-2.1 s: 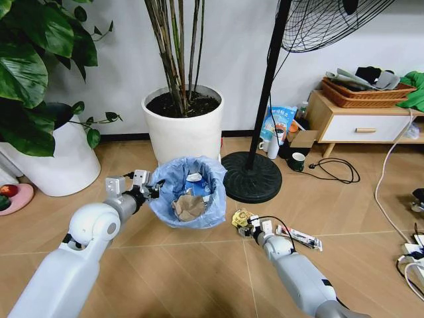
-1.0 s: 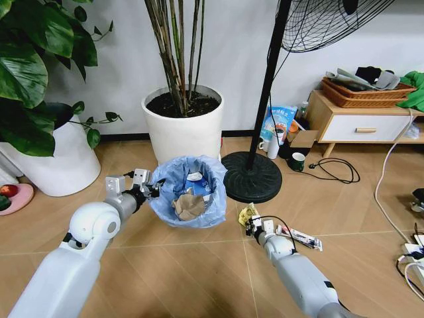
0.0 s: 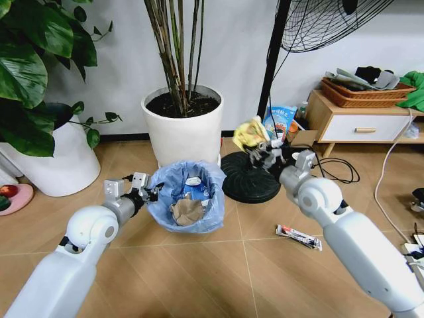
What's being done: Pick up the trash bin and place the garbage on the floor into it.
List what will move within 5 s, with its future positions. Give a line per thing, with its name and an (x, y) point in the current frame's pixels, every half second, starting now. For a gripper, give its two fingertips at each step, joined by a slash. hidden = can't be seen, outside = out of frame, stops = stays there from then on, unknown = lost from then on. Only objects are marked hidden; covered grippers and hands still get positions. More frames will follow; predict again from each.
trash bin with blue liner: (186, 197) (189, 190) (191, 186) (193, 184) (190, 185) (185, 191) (186, 195) (193, 193) (195, 192) stops
yellow snack wrapper: (250, 135) (203, 141) (193, 158) (189, 193) (184, 196) (175, 209) (176, 213) (182, 211) (183, 209) stops
long black and red wrapper: (299, 237) (299, 237) (299, 237) (299, 237) (299, 237) (299, 237) (299, 237) (299, 237) (299, 237) (298, 231) (297, 223)
robot's left gripper: (162, 185)/(162, 185) (166, 178)/(167, 178) (170, 172)/(170, 172) (171, 170)/(171, 170) (166, 172)/(166, 172) (161, 180)/(161, 180) (162, 184)/(162, 184) (169, 180)/(170, 180) (171, 179)/(171, 179) stops
robot's right gripper: (246, 146)/(246, 146) (197, 156)/(197, 156) (196, 172)/(193, 175) (205, 162)/(192, 174) (241, 143)/(221, 153) (300, 162)/(279, 165) (315, 200)/(297, 206) (314, 229)/(300, 239) (314, 233)/(300, 242) (312, 228)/(298, 234) (303, 229)/(297, 232)

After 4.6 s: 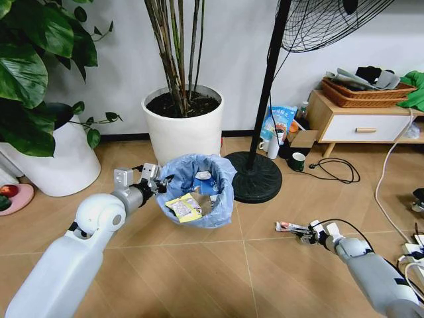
trash bin with blue liner: (196, 191) (196, 191) (197, 191) (194, 192) (195, 193) (197, 193) (200, 190) (201, 189) (199, 189) (187, 194) (182, 199)
yellow snack wrapper: (184, 207) (184, 208) (185, 208) (182, 209) (183, 211) (185, 209) (189, 206) (191, 204) (187, 205) (176, 211) (170, 217)
long black and red wrapper: (297, 230) (297, 221) (296, 212) (292, 185) (273, 134) (226, 116) (206, 145) (203, 182) (197, 187) (185, 193) (180, 197)
robot's left gripper: (172, 177)/(172, 177) (172, 177)/(172, 177) (173, 177)/(173, 177) (170, 179)/(170, 179) (171, 180)/(171, 181) (174, 178)/(174, 178) (177, 176)/(177, 176) (180, 175)/(180, 175) (179, 174)/(179, 174) (165, 180)/(165, 180) (159, 185)/(159, 185)
robot's right gripper: (311, 228)/(298, 234) (302, 230)/(298, 232) (299, 230)/(299, 230) (290, 198)/(290, 198) (266, 153)/(266, 153) (220, 143)/(220, 143) (204, 169)/(204, 169) (210, 167)/(202, 176) (219, 155)/(202, 171) (262, 131)/(238, 138) (308, 158)/(280, 163)

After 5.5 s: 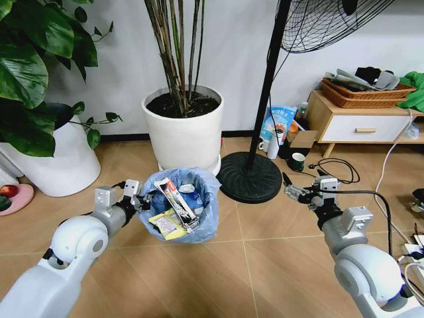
robot's right gripper: (316, 170)/(286, 174) (311, 173)/(281, 177) (309, 174)/(280, 178) (307, 175)/(278, 179) (306, 176)/(277, 181) (304, 177)/(275, 182) (301, 179)/(273, 184) (300, 180)/(271, 185) (299, 181)/(271, 186) stops

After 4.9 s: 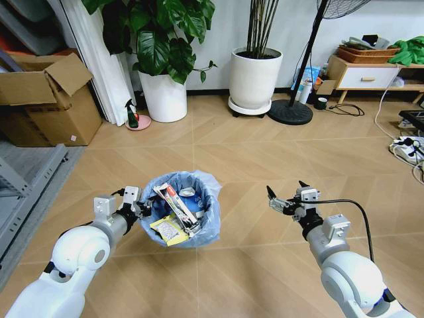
trash bin with blue liner: (181, 209) (181, 210) (181, 209) (182, 209) (181, 209) (180, 210) (172, 211) (164, 218) (162, 221) stops
yellow snack wrapper: (169, 230) (170, 231) (170, 231) (170, 231) (170, 231) (169, 232) (163, 231) (158, 233) (158, 233) (160, 230) (161, 230)
long black and red wrapper: (178, 209) (178, 210) (178, 210) (178, 209) (177, 209) (176, 210) (168, 211) (159, 215) stops
robot's left gripper: (155, 197)/(155, 197) (156, 198)/(156, 199) (156, 199)/(156, 199) (156, 198)/(156, 198) (155, 198)/(155, 198) (154, 199)/(154, 199) (149, 201)/(149, 201) (135, 213)/(135, 213) (134, 226)/(134, 226) (138, 219)/(138, 219) (138, 220)/(139, 220)

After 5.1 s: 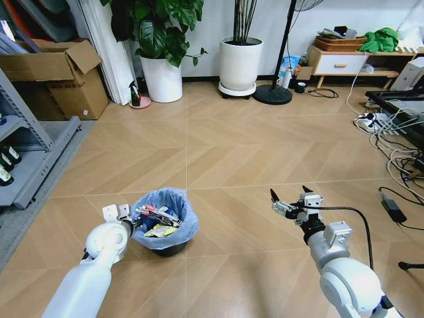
robot's left gripper: (138, 220)/(138, 220) (131, 223)/(139, 220) (124, 220)/(144, 215) (107, 199)/(133, 193) (80, 205)/(112, 201) (76, 215)/(111, 208) (86, 223)/(120, 217) (113, 217)/(143, 213) stops
robot's right gripper: (301, 187)/(273, 190) (299, 187)/(272, 190) (299, 187)/(271, 191) (315, 181)/(286, 184) (358, 200)/(323, 199) (353, 206)/(316, 205) (347, 194)/(309, 194) (345, 192)/(308, 193) stops

